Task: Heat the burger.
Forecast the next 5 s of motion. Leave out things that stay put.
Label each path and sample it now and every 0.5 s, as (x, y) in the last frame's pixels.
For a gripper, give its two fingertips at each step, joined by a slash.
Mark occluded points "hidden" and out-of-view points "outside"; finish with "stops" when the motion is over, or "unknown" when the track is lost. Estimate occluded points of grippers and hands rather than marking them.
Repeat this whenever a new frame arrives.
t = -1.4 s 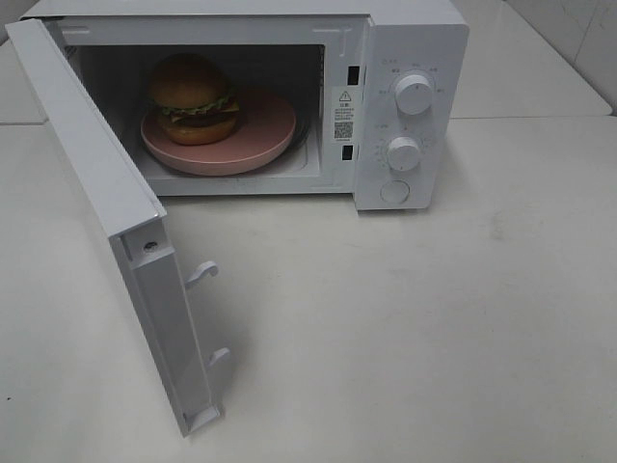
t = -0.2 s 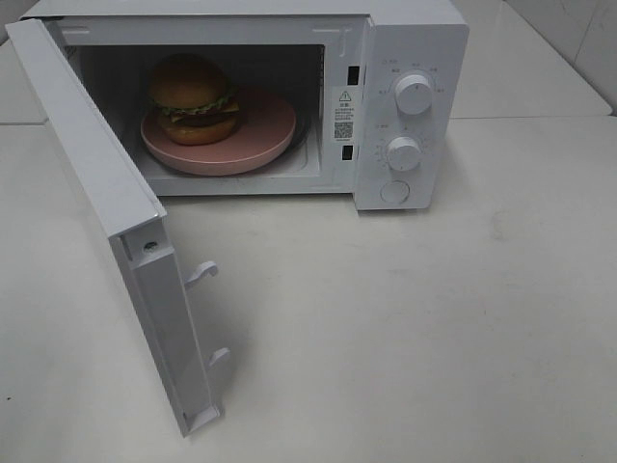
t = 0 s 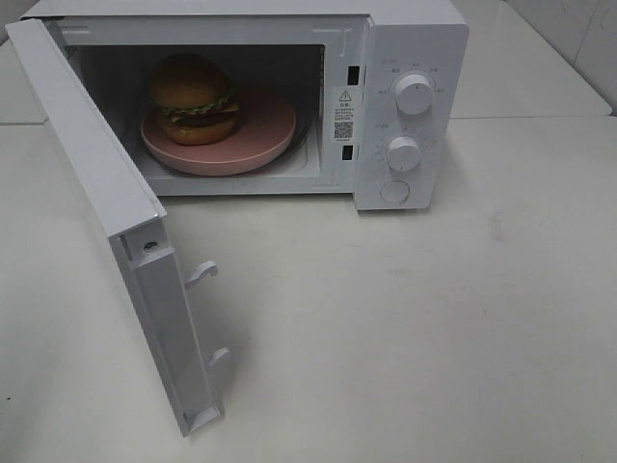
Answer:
white microwave door: (112, 212) (112, 212) (112, 212) (112, 212) (112, 212) (148, 197) (185, 164) (202, 136) (205, 122) stops
left gripper: outside outside outside outside (21, 176)/(26, 186) (94, 154)/(99, 165) (145, 142)/(151, 152) (193, 116)/(201, 123) (230, 100)/(239, 105) (256, 99)/(266, 103) (260, 148)/(270, 154)

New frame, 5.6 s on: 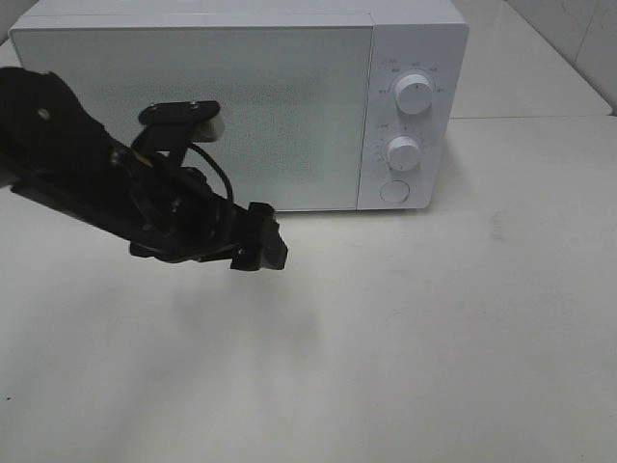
left gripper: (264, 208)/(273, 219) (147, 174)/(154, 184) outside outside outside outside outside outside outside outside outside

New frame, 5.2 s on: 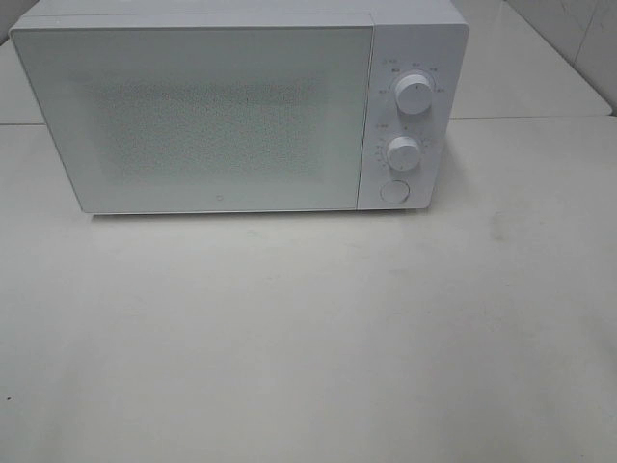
right gripper: outside outside (563, 107)/(601, 78) (502, 89)/(536, 73) (434, 110)/(473, 108) (403, 146)/(452, 148) (391, 173)/(440, 174) (387, 162)/(435, 162) (379, 147)/(425, 148) (379, 153)/(422, 153) (381, 155)/(421, 154)

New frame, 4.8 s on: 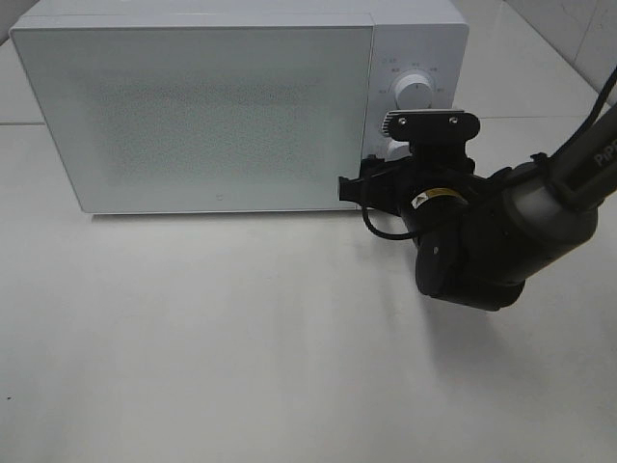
right gripper: (380, 156)/(421, 155) (383, 151)/(421, 152) (386, 150)/(420, 152) (387, 149)/(419, 155) (388, 146)/(418, 158) (390, 144)/(417, 161) (395, 141)/(411, 164) (401, 139)/(405, 166) (406, 137)/(399, 169) stops

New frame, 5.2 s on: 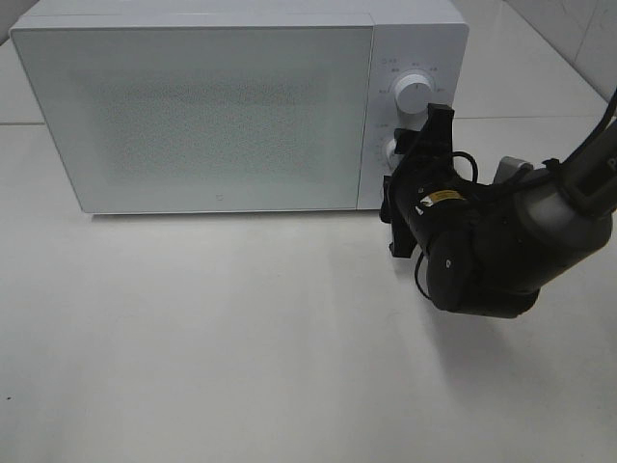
right gripper: (404, 135)/(397, 172) (405, 126)/(402, 177) (401, 141)/(415, 171) (397, 156)/(429, 164) (371, 176)/(405, 170) (413, 214)/(461, 180) (540, 280)/(590, 236) outside outside outside outside

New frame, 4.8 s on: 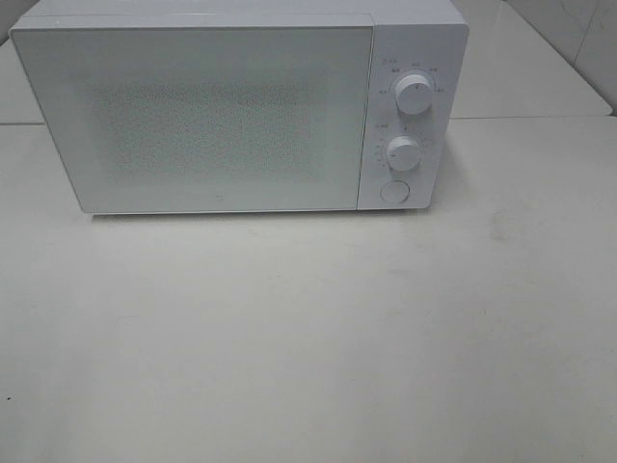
right gripper: outside outside outside outside (566, 149)/(573, 137) (510, 139)/(517, 130) (463, 136)/(471, 129) (453, 159)/(461, 154) (443, 182)/(452, 178) (434, 205)/(442, 203) (425, 227)/(429, 232)

